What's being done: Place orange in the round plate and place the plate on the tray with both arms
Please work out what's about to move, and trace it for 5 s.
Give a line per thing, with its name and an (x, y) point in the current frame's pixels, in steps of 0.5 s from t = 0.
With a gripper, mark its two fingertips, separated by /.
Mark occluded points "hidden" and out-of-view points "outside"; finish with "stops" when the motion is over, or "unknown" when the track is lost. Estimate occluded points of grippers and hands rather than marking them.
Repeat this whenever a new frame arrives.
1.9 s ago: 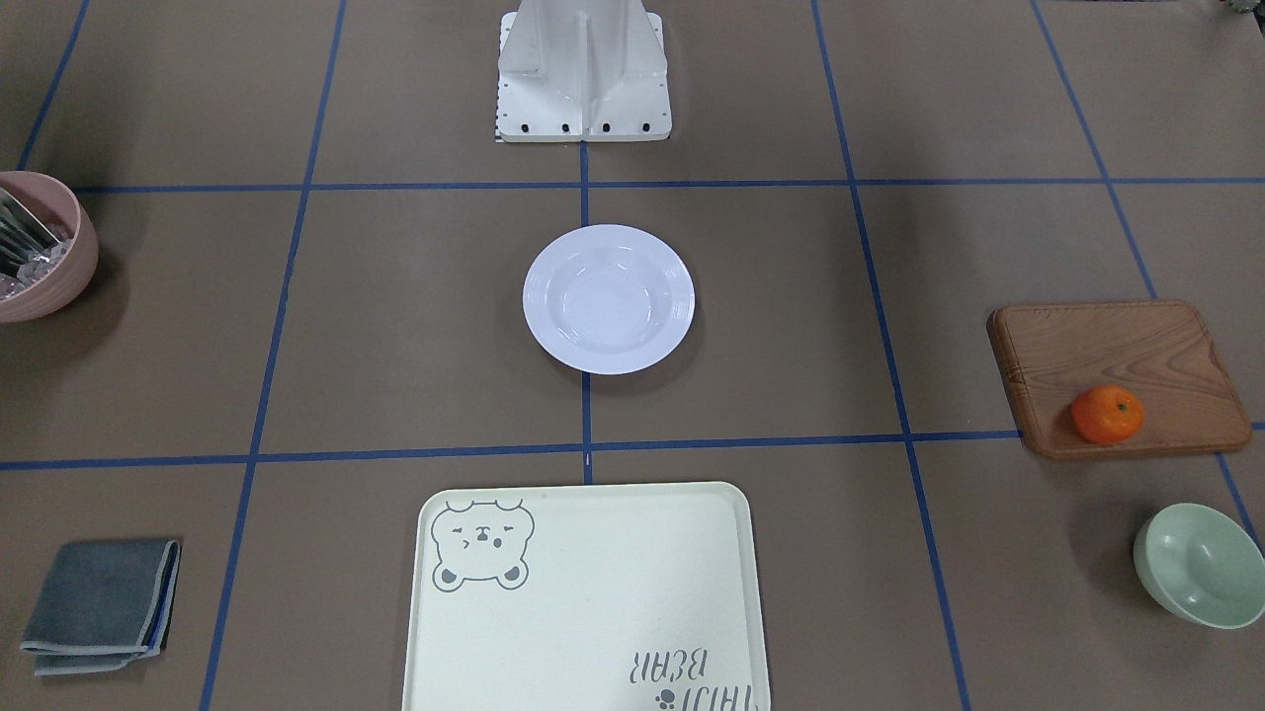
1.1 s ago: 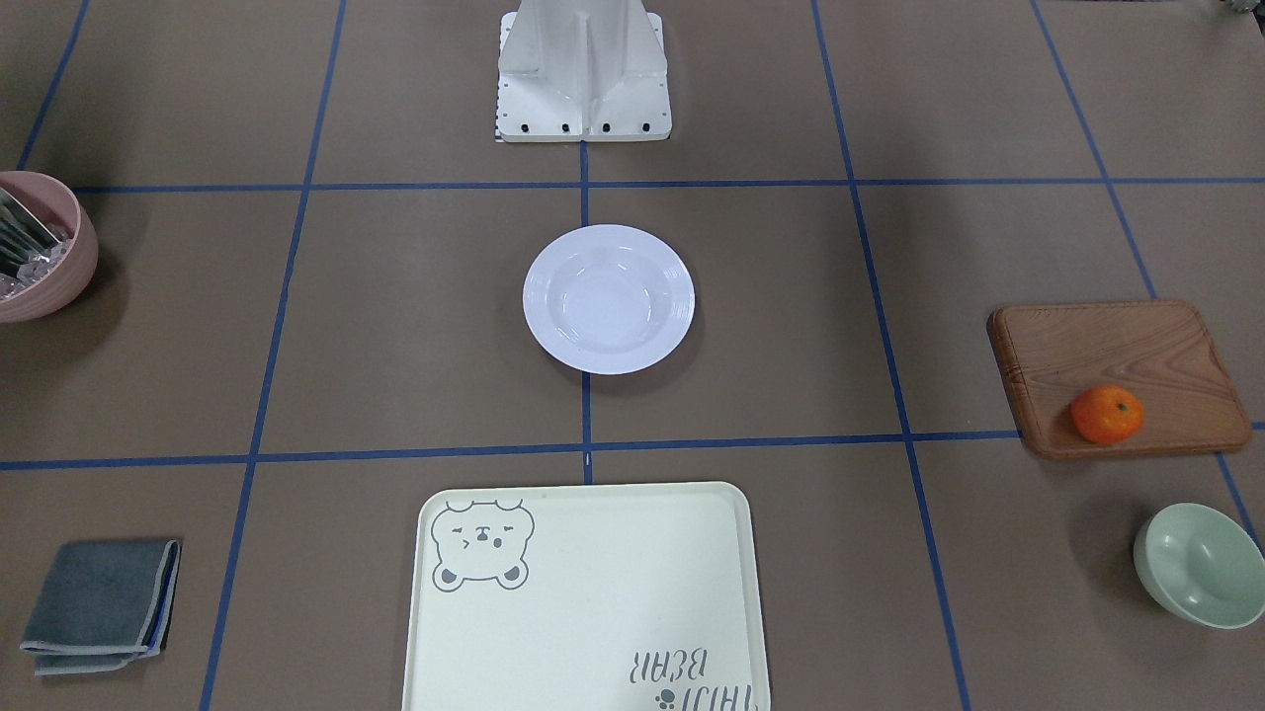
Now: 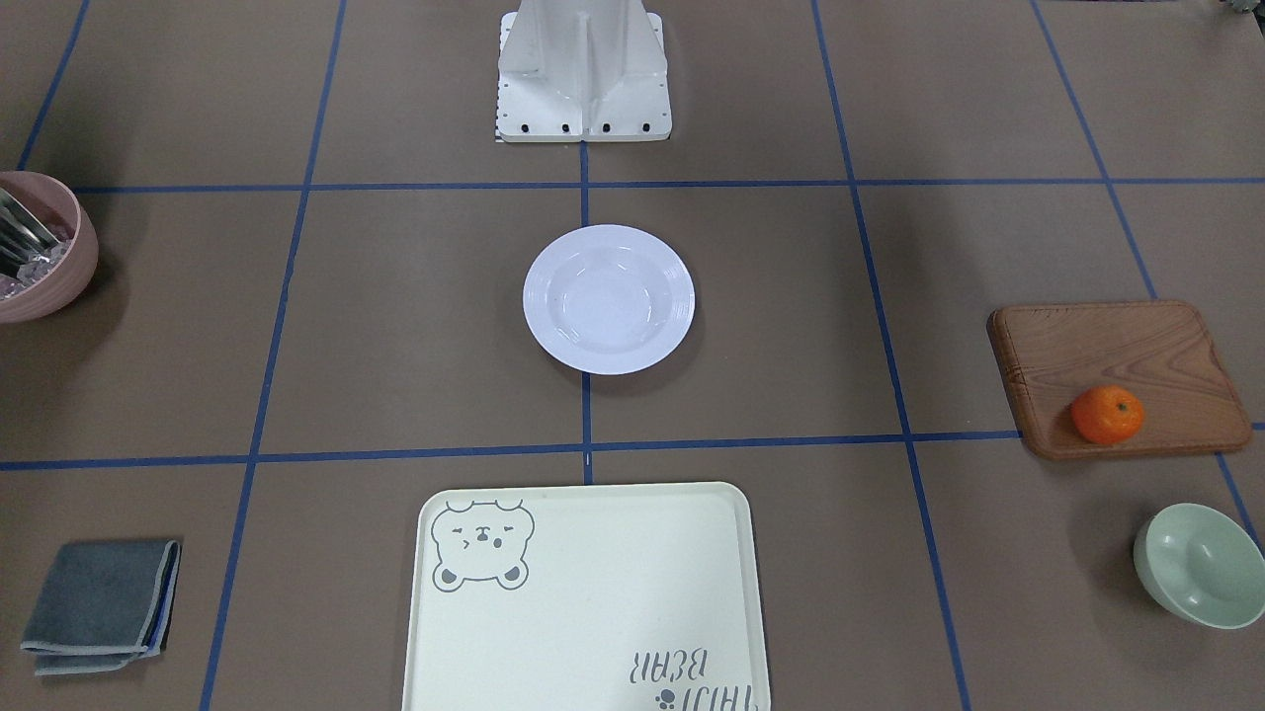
orange: (1107, 415) (1107, 415) (1107, 415) (1107, 415) (1107, 415) (1105, 416) (1079, 411) (937, 374) (795, 336) (662, 301) (622, 289)
robot's left gripper: outside outside (1252, 388)/(1173, 377) (1171, 420)/(1098, 413) (1159, 420)/(1088, 414) (1136, 418)/(1070, 412) (1119, 421)/(1065, 413) (1030, 424)/(975, 419) (808, 363)/(752, 366) (683, 301)/(628, 305) (647, 290)/(593, 294)
robot's right gripper: outside outside outside outside outside outside outside outside (86, 314)/outside (245, 283)/(157, 311) (353, 266)/(272, 290)

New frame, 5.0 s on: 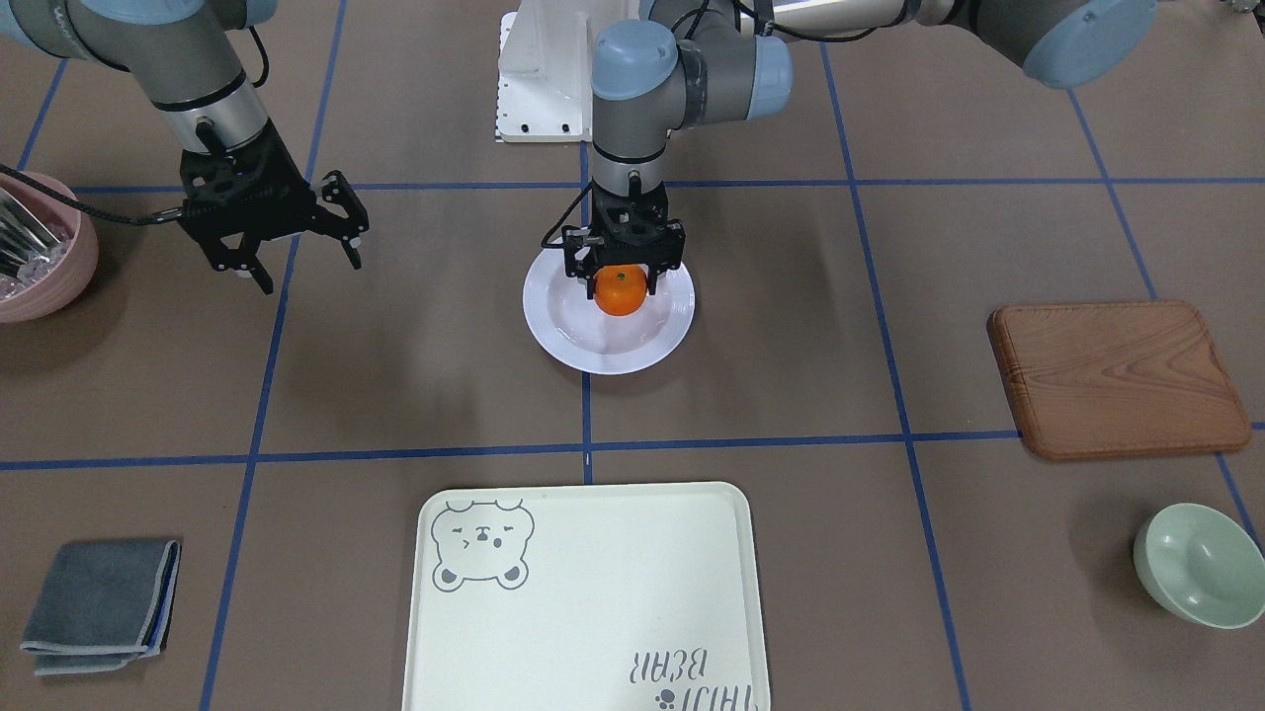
robot's left gripper: (647, 290)/(593, 294) (667, 287)/(595, 287) (984, 350)/(893, 338) outside outside outside outside outside stops
robot's right gripper: (354, 266)/(273, 289) (423, 238)/(349, 262) (475, 210)/(403, 231) (510, 204)/(447, 211) (556, 230)/(511, 231) (571, 237)/(529, 237) (577, 248)/(539, 250) (572, 258)/(537, 258) (562, 268)/(529, 264) (559, 280)/(529, 274) (565, 272)/(537, 268)

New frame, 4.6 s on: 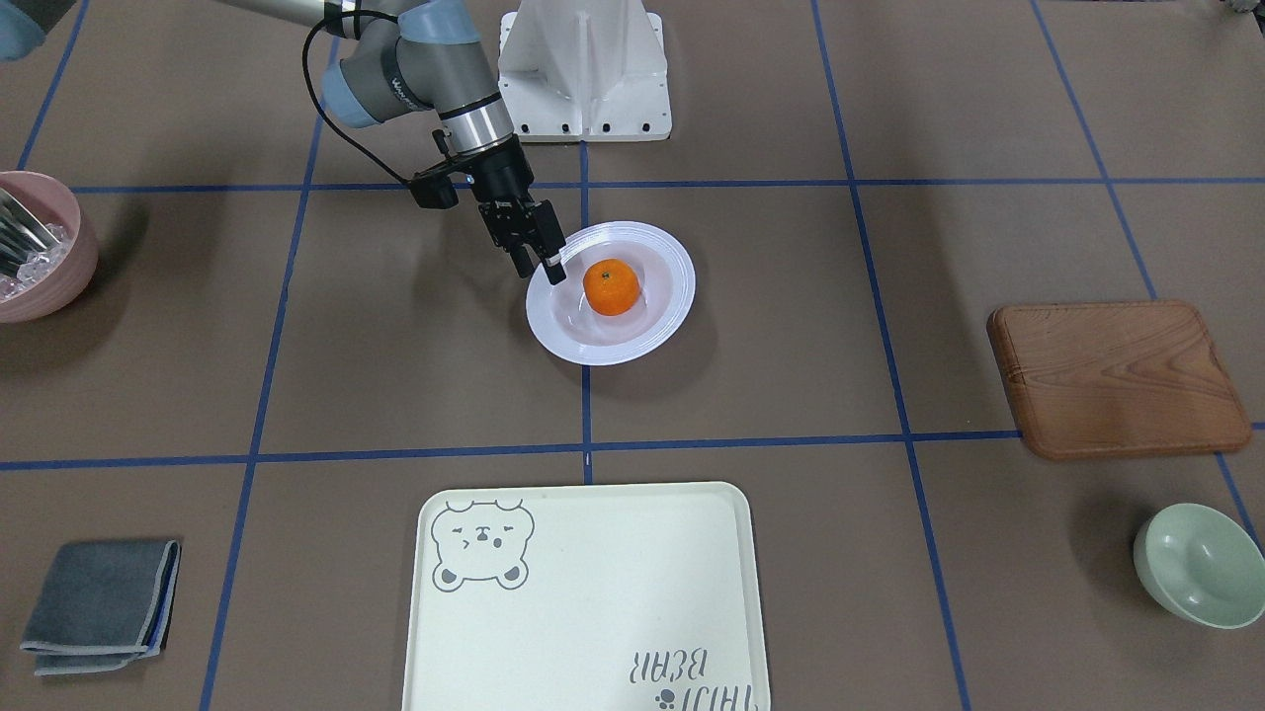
orange: (611, 286) (616, 290) (621, 293) (623, 294) (625, 295) (629, 296) (634, 300) (640, 304) (646, 310) (651, 317) (651, 321)
round white plate: (611, 292) (614, 296) (618, 299) (619, 300) (621, 301) (625, 302) stops
robot's right gripper: (559, 282)/(529, 276) (566, 268)/(538, 265) (550, 273)/(519, 268) (562, 278)/(530, 272) (571, 286)/(542, 281) (571, 294)/(546, 289) (563, 295)/(556, 293) (570, 284)/(564, 283) (574, 272)/(571, 272) (571, 274)/(569, 274) (561, 283)/(559, 283)

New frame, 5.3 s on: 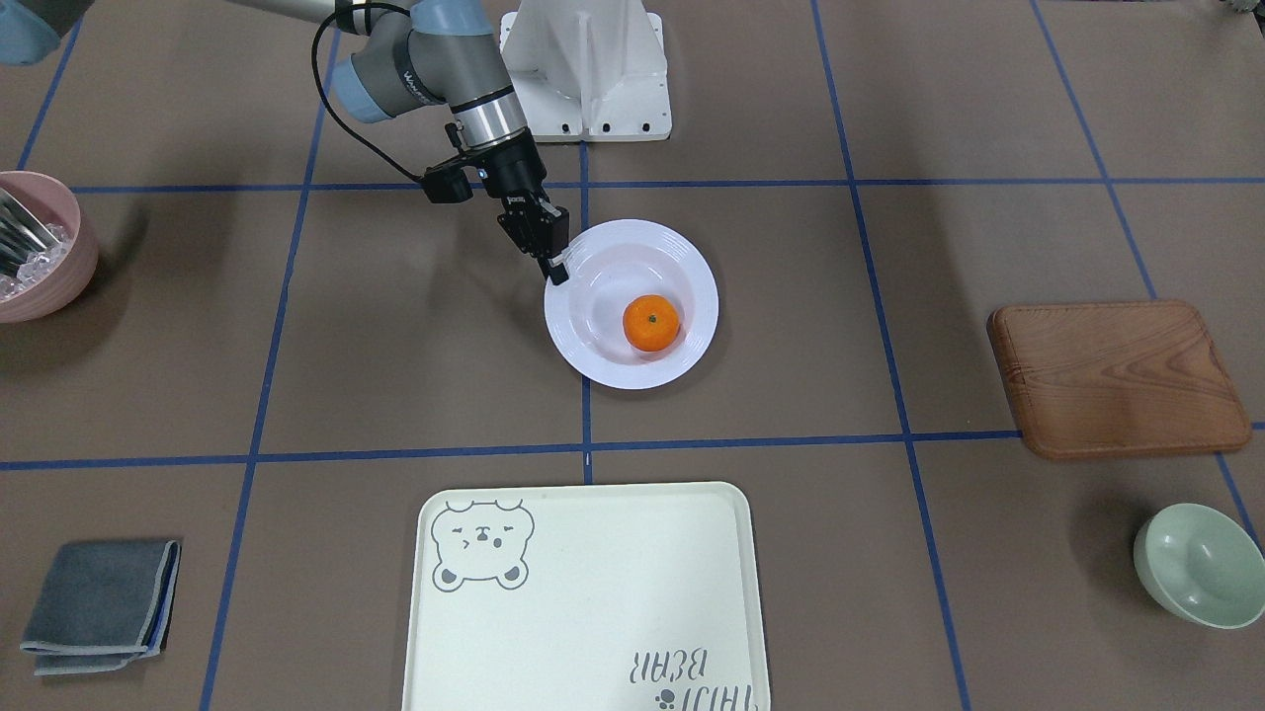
robot's right gripper: (561, 283)/(556, 283) (580, 271)/(554, 268) (593, 263)/(560, 260) (603, 263)/(570, 259) (605, 267)/(572, 263) (609, 282)/(575, 278) (608, 291)/(575, 285) (598, 298)/(587, 296) (600, 292)/(590, 290) (586, 275)/(582, 275) (580, 274)/(578, 274)

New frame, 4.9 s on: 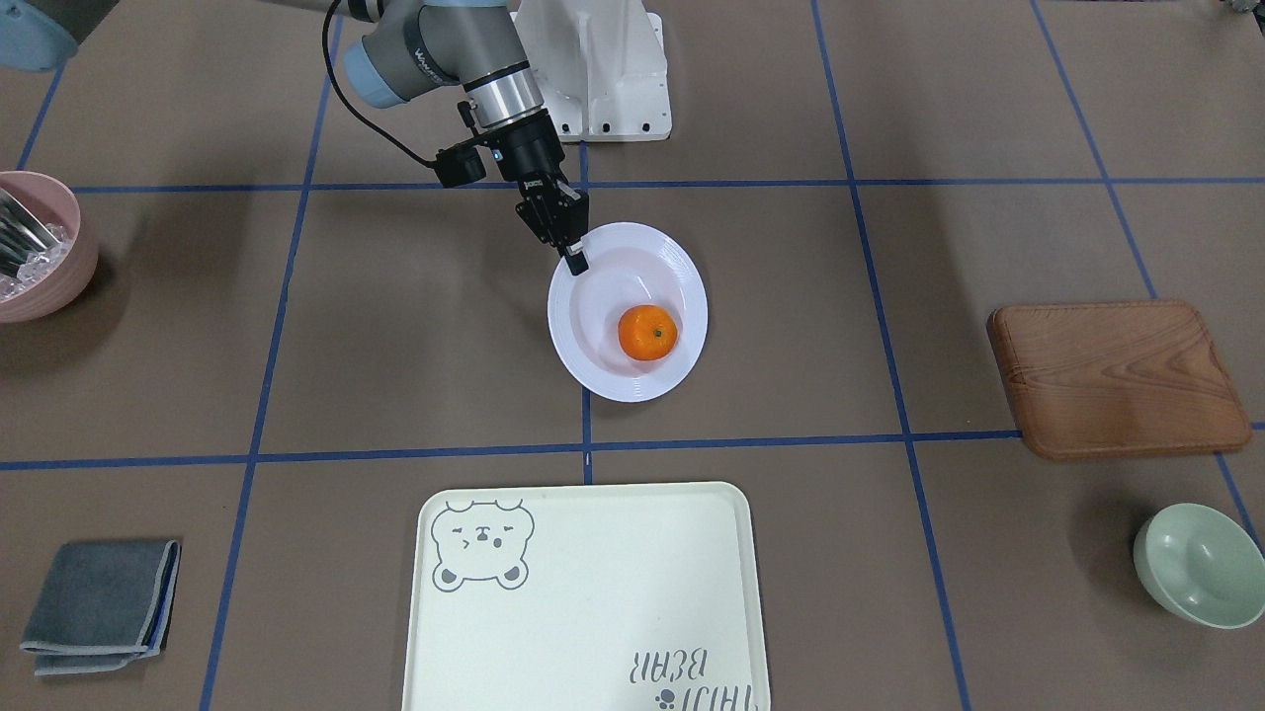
orange: (646, 332) (640, 352) (634, 376) (630, 473) (625, 570) (620, 616) stops
round white plate: (627, 312) (619, 330) (613, 352) (609, 449) (605, 547) (602, 592) stops
robot's right gripper: (581, 273)/(579, 273) (577, 277)/(575, 277) (559, 305)/(557, 305) (541, 392)/(539, 392) (557, 508)/(556, 507) (549, 551)/(547, 549) (543, 506)/(510, 492) (428, 455)/(355, 440) (150, 431)/(56, 436) outside outside

